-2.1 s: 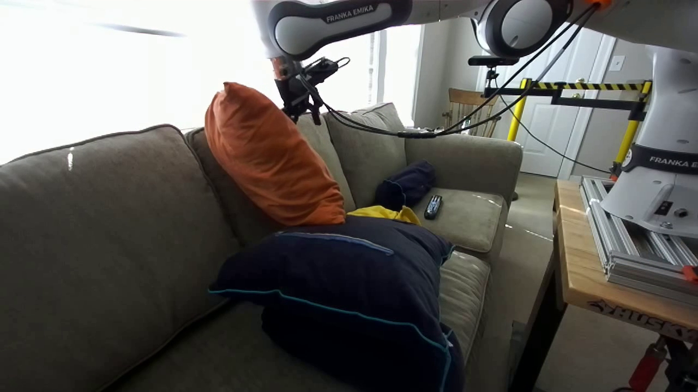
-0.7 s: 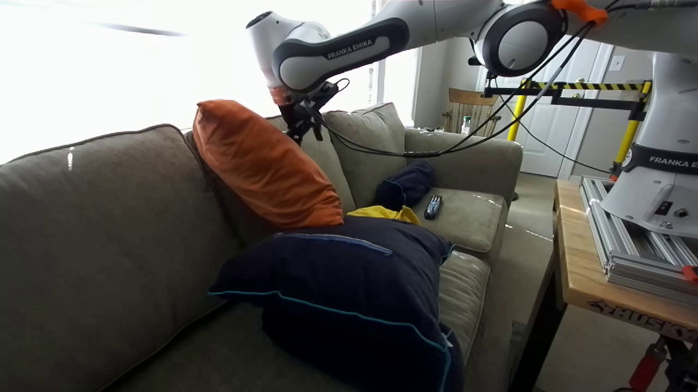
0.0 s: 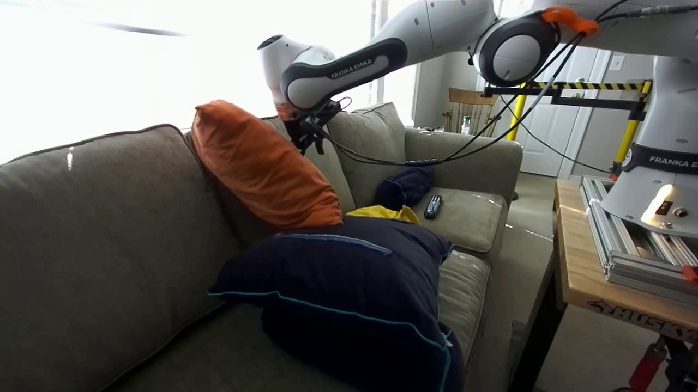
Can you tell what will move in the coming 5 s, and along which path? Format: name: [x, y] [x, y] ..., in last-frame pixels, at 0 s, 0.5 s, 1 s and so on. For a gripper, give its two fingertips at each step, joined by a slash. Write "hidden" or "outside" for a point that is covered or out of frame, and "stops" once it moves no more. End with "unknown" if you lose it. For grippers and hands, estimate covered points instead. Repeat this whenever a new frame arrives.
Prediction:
orange pillow: [264, 169] [264, 169] [261, 172] [246, 178] [245, 179] [241, 180] [245, 180] [236, 180] stops
gripper: [321, 153]/[305, 170] [328, 169]/[310, 184] [328, 166]/[314, 186] [322, 165]/[308, 187] [328, 173]/[308, 192] [311, 178]/[291, 195] [307, 176]/[289, 193] [298, 175]/[281, 194] [299, 180]/[282, 196] [320, 183]/[300, 197] [350, 183]/[329, 199]

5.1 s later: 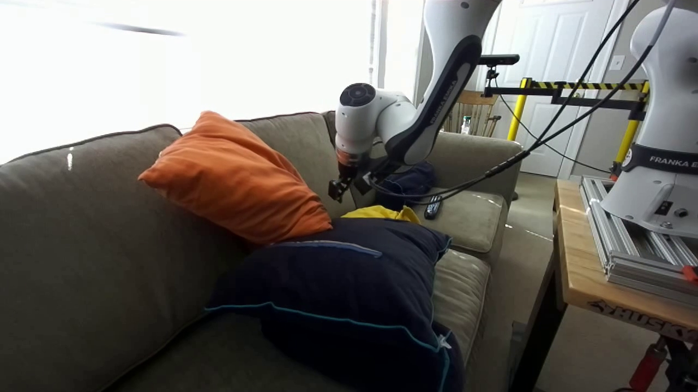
gripper: [360, 184]/[339, 200] [376, 165]/[360, 182] [377, 165]/[361, 183] [377, 167]/[358, 184] [377, 166]/[357, 183] [377, 167]/[357, 183] [373, 157]/[351, 168] [376, 147]/[356, 151] [395, 172]/[375, 172] [400, 176]/[380, 177] [409, 182]/[392, 187]

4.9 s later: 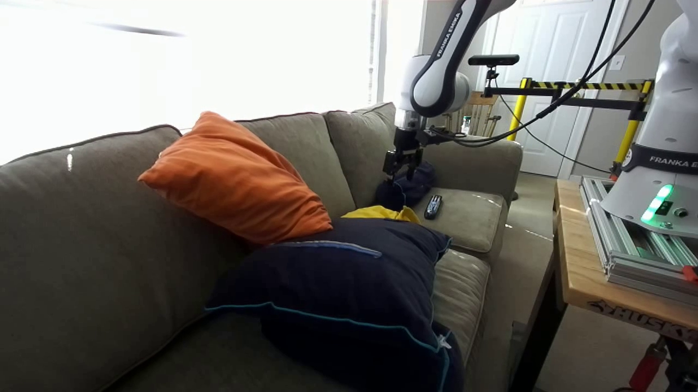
gripper: [408, 180]/[391, 186] [409, 198]/[392, 205] [414, 209]/[397, 217] [407, 221]/[398, 226] [385, 196]/[385, 196] [385, 167]/[380, 167] [407, 183]/[392, 187] [419, 212]/[401, 219] [406, 224]/[389, 230] [399, 229]/[388, 231] [384, 208]/[381, 208]

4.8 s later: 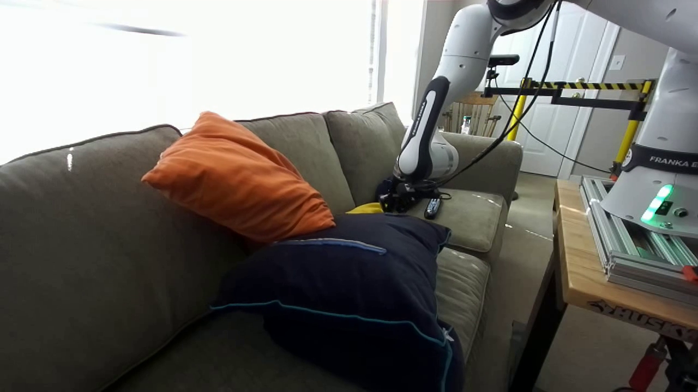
orange pillow: [237, 182] [237, 182] [253, 186] [260, 187] stops
yellow pillow: [375, 232] [372, 218] [378, 199] [379, 183] [380, 173] [392, 183] [386, 190] [380, 197] [389, 207] [409, 219] [409, 219]
gripper: [393, 220]/[387, 220] [376, 183]/[374, 182] [372, 155]/[370, 155] [362, 128]/[361, 127] [375, 122]/[373, 121] [397, 136]/[395, 137] [375, 148]/[372, 149] [343, 152]/[338, 151] [327, 141]/[310, 136] [320, 134]/[299, 122] [348, 141]/[325, 133]

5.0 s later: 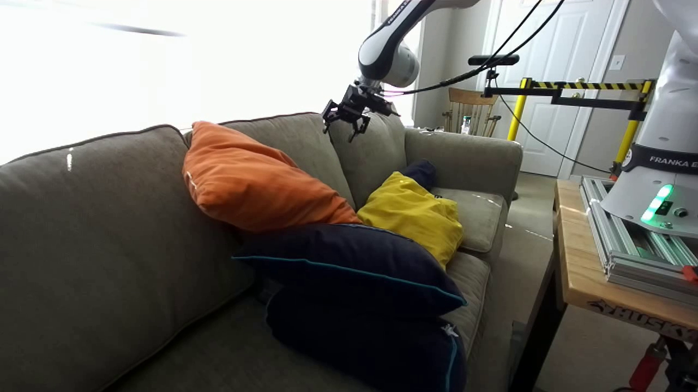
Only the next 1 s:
gripper: [348, 141]/[325, 133] [381, 137]/[361, 133] [395, 138]/[383, 140]

